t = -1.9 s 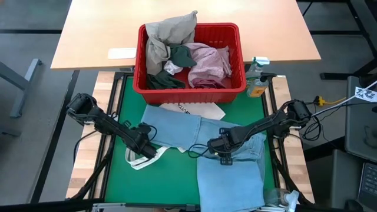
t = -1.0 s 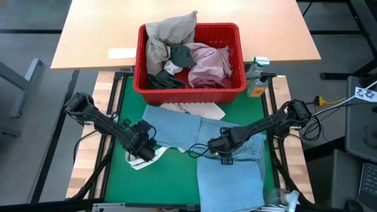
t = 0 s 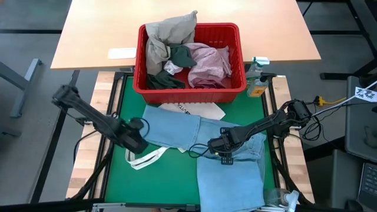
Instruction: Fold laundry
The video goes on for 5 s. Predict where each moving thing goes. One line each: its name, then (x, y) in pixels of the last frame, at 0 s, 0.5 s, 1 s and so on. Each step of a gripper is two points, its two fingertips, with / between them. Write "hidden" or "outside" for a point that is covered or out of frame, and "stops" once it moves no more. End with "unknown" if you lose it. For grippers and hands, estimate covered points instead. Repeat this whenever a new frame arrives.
light blue jeans: (213, 157) (213, 157) (213, 157) (213, 157) (213, 157) (214, 157) (215, 157) (218, 159) (224, 162) (229, 164) (230, 165)
robot's left gripper: (136, 134)/(138, 136) (133, 120)/(136, 123) (131, 120)/(138, 123) (140, 124)/(146, 126) (138, 126)/(143, 128) (142, 128)/(143, 128) (147, 125)/(147, 125) (170, 122)/(170, 122) (199, 128)/(199, 128) (231, 142)/(231, 142) (240, 146)/(240, 147)
robot's right gripper: (223, 152)/(223, 146) (223, 152)/(223, 146) (223, 152)/(223, 146) (223, 152)/(223, 146) (223, 152)/(223, 146) (223, 150)/(223, 143) (223, 147)/(222, 140) (227, 140)/(228, 132) (231, 134)/(234, 127) (234, 137)/(237, 131) (237, 135)/(240, 129)

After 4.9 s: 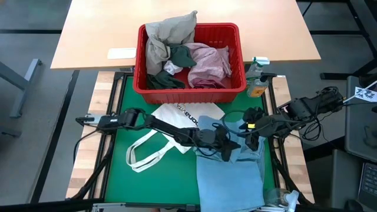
robot's left gripper: (240, 146)/(240, 146) (243, 140)/(243, 140) (242, 139)/(243, 140) (241, 137)/(243, 140) (238, 137)/(238, 141) (214, 145)/(214, 147) (208, 149)/(208, 152) (209, 149)/(209, 151) (213, 148)/(213, 150) (210, 144)/(210, 146) (206, 140)/(206, 142)
robot's right gripper: (238, 135)/(240, 129) (237, 135)/(239, 129) (237, 135)/(239, 129) (237, 136)/(239, 129) (239, 141)/(241, 134) (244, 153)/(246, 146) (251, 156)/(253, 150) (253, 157)/(255, 152) (247, 153)/(249, 147) (252, 160)/(254, 154) (249, 155)/(250, 148)

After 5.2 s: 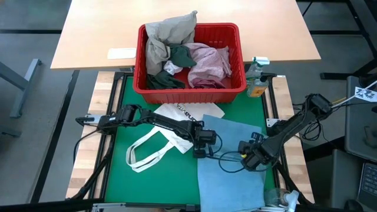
light blue jeans: (231, 164) (228, 156) (226, 150) (226, 149) (226, 149) (226, 149) (226, 149) (226, 149) (226, 149) (226, 149) (225, 145)
white tote bag: (177, 130) (174, 127) (171, 124) stops
robot's left gripper: (203, 140)/(203, 142) (197, 123)/(198, 126) (198, 121)/(198, 124) (201, 135)/(200, 137) (205, 151)/(205, 154) (206, 150)/(205, 156) (206, 150)/(206, 156) (206, 150)/(205, 156) (206, 150)/(205, 156) (209, 153)/(208, 160) (204, 160)/(203, 166)
robot's right gripper: (247, 155)/(249, 149) (241, 143)/(243, 138) (240, 136)/(242, 130) (242, 162)/(242, 154) (250, 184)/(250, 176) (252, 184)/(252, 174) (252, 191)/(251, 177) (252, 195)/(249, 182) (249, 191)/(246, 179) (246, 182)/(245, 180) (247, 174)/(246, 171)

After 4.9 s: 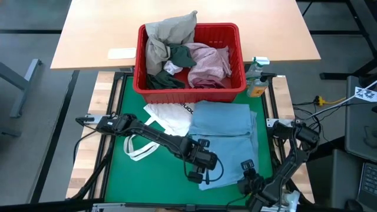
light blue jeans: (224, 145) (226, 145) (225, 144) (223, 141) (222, 139) (222, 139) (222, 138) (222, 137) stops
robot's left gripper: (207, 161)/(205, 167) (199, 160)/(197, 166) (197, 164)/(195, 170) (197, 164)/(195, 170) (197, 163)/(194, 169) (193, 164)/(191, 171) (199, 168)/(197, 175) (200, 169)/(198, 175) (197, 167)/(195, 173) (201, 164)/(201, 171) (201, 168)/(201, 175)
robot's right gripper: (246, 174)/(245, 171) (252, 175)/(251, 173) (245, 170)/(245, 168) (239, 160)/(239, 158) (236, 152)/(237, 150) (239, 152)/(239, 150) (237, 148)/(237, 146) (237, 148)/(237, 146) (236, 143)/(236, 141) (235, 141)/(235, 139) (234, 139)/(235, 137)

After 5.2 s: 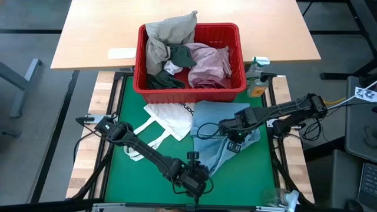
light blue jeans: (223, 135) (224, 133) (225, 131) (227, 127) (229, 121) stops
robot's left gripper: (203, 168)/(203, 175) (206, 168)/(205, 174) (201, 166)/(201, 167) (204, 137)/(204, 138) (203, 112)/(203, 112) (199, 112)/(200, 113) (201, 108)/(201, 109) (200, 107)/(201, 110) (201, 109)/(202, 113) (210, 134)/(210, 139) (202, 138)/(202, 142)
robot's right gripper: (234, 139)/(235, 137) (234, 139)/(235, 137) (239, 140)/(240, 138) (246, 127)/(247, 125) (249, 112)/(250, 110) (245, 109)/(246, 107) (246, 104)/(247, 100) (246, 102)/(248, 98) (245, 102)/(250, 93) (241, 119)/(245, 109) (239, 124)/(242, 115)

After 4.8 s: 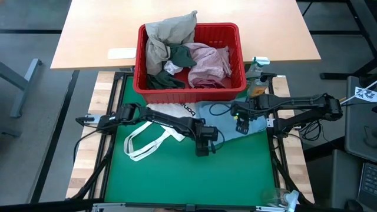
light blue jeans: (229, 122) (229, 122) (226, 133) (225, 139) (224, 141) (224, 141) (224, 141) (224, 141) (223, 136) (223, 133) (223, 131)
robot's left gripper: (205, 138)/(206, 142) (201, 140)/(201, 144) (196, 156)/(196, 160) (202, 153)/(201, 157) (199, 126)/(199, 130) (195, 127)/(195, 131) (195, 128)/(195, 132) (193, 126)/(194, 128) (190, 120)/(190, 120) (192, 123)/(192, 123) (195, 122)/(195, 126)
robot's right gripper: (239, 123)/(243, 113) (240, 129)/(243, 120) (241, 131)/(243, 122) (244, 125)/(246, 116) (249, 129)/(250, 119) (247, 126)/(248, 117) (245, 126)/(246, 117) (245, 123)/(245, 122) (245, 110)/(245, 110) (246, 105)/(246, 105) (246, 106)/(246, 106)

